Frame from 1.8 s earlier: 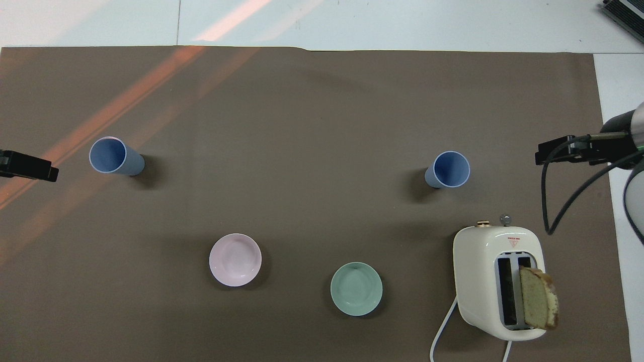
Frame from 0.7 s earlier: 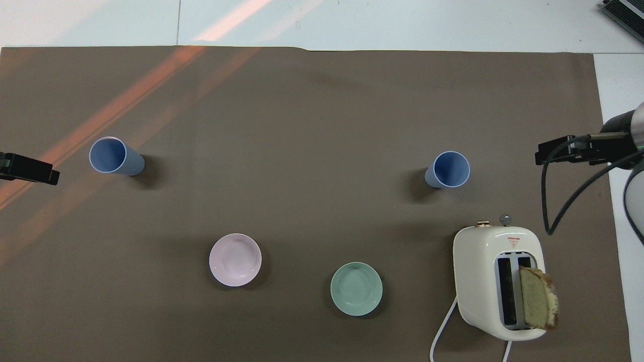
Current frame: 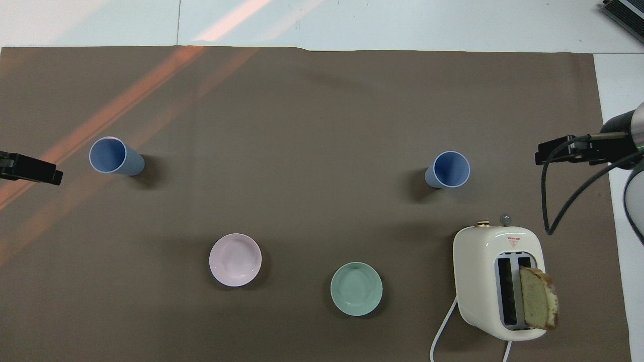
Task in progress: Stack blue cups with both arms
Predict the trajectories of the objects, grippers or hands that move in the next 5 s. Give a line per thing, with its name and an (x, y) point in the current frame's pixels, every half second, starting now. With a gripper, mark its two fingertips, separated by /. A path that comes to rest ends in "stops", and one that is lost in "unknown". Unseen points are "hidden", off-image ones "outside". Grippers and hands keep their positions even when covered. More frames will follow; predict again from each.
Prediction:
blue cup: (116, 157) (116, 157) (116, 157) (116, 157) (116, 157) (116, 157) (116, 157) (118, 155) (137, 148) (214, 153) (286, 172)
robot's left gripper: (54, 177)/outside (53, 176)/outside (51, 170)/outside (49, 157)/outside (58, 140)/(9, 135) (95, 144)/(53, 141) (112, 152)/(75, 149) (104, 153)/(97, 153) (114, 146)/(112, 146) (198, 151)/(196, 151) (276, 175)/(274, 175)

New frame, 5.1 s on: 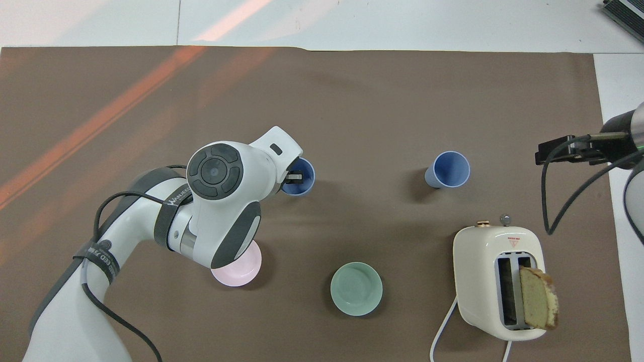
robot's left gripper: (280, 177)/(278, 177) (291, 175)/(270, 177) (236, 160)/(195, 162) (135, 152)/(89, 152) (64, 140)/(12, 136) (69, 152)/(18, 147) (70, 159)/(20, 154) (65, 161)/(13, 156) (56, 159)/(2, 155) stops
robot's right gripper: (593, 159)/(542, 158) (593, 159)/(542, 158) (593, 159)/(542, 158) (593, 159)/(542, 158) (591, 158)/(540, 157) (588, 161)/(537, 161) (565, 167)/(519, 167) (540, 163)/(499, 165) (516, 157)/(477, 160) (495, 151)/(458, 155) (475, 154)/(463, 155)

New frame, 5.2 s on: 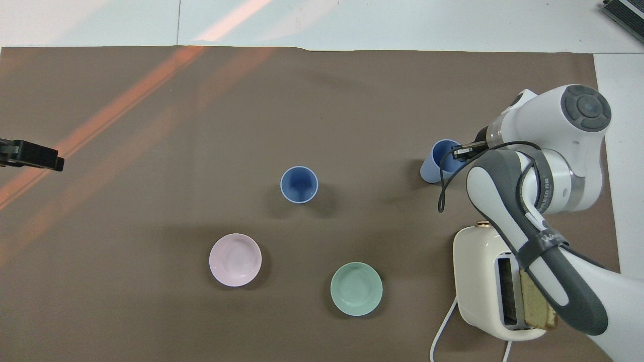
blue cup: (443, 162) (440, 159) (434, 140) (377, 137) (326, 151) (307, 156) (290, 164) (294, 172) (297, 181) stops
robot's right gripper: (471, 154)/(467, 155) (465, 153)/(463, 153) (459, 134)/(457, 133) (404, 133)/(401, 133) (354, 147)/(352, 147) (340, 147)/(337, 147) (320, 158)/(318, 158) (324, 162)/(322, 162) (330, 162)/(311, 163) (348, 158)/(306, 157) (423, 142)/(375, 134)

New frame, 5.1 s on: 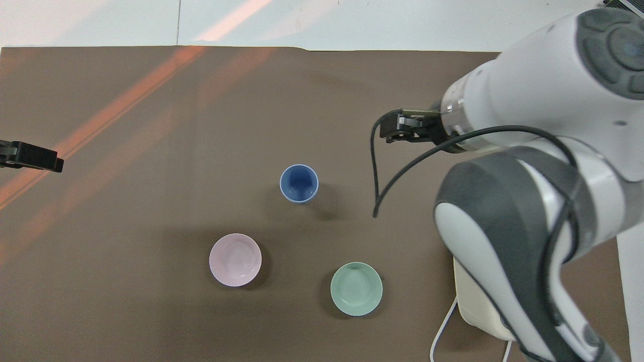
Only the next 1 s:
robot's right gripper: (444, 142)/(395, 135) (554, 141)/(499, 141) (640, 149)/(581, 156)

